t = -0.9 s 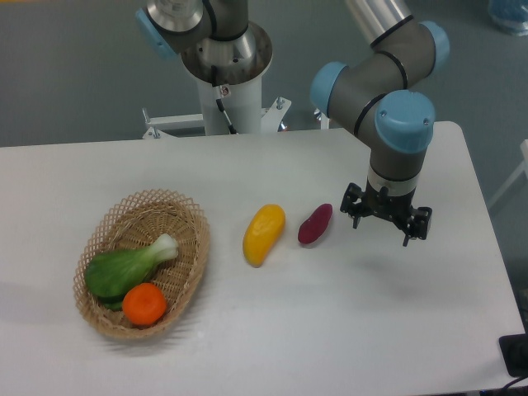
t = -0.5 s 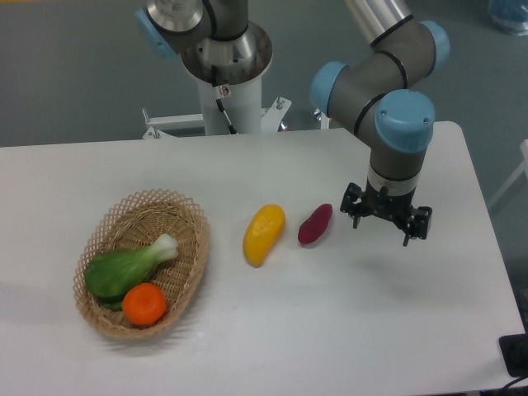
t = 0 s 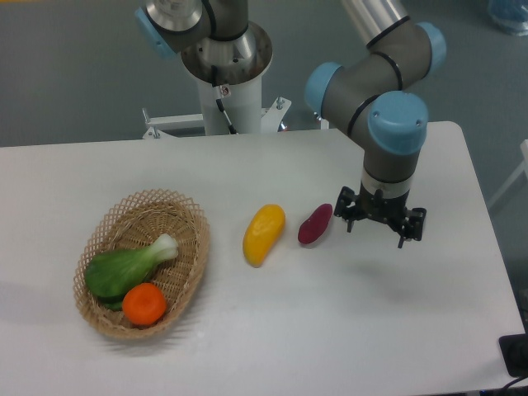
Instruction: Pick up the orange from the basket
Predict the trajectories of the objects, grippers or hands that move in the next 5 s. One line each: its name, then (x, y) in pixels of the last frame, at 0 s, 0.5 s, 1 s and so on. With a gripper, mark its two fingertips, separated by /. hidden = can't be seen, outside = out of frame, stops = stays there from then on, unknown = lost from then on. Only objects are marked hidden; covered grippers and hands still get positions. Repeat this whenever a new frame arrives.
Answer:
orange: (144, 304) (144, 304) (144, 304) (144, 304) (144, 304) (144, 304) (144, 304) (145, 305) (142, 310) (171, 309) (268, 298)
gripper: (404, 241)/(357, 226) (370, 255)/(322, 245) (334, 257)/(285, 254) (248, 265)/(198, 267) (184, 273)/(135, 275) (170, 287)/(121, 291) (172, 297)/(124, 302) (170, 300)/(123, 306) (160, 305)/(128, 309) (178, 304)/(143, 309) (281, 292)/(248, 301)

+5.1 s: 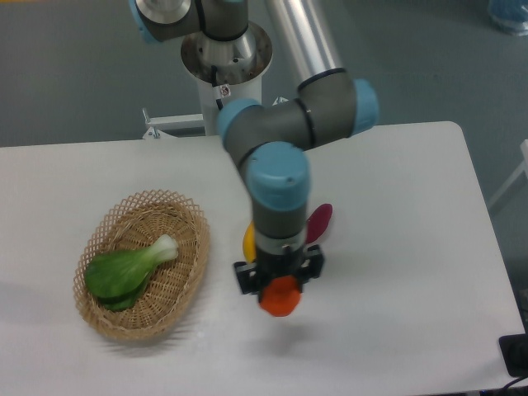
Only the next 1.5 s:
orange: (280, 296) (336, 269) (357, 256) (363, 252)
gripper: (290, 291)/(257, 299) (353, 267)/(320, 268) (374, 257)/(341, 252) (381, 254)/(347, 246)

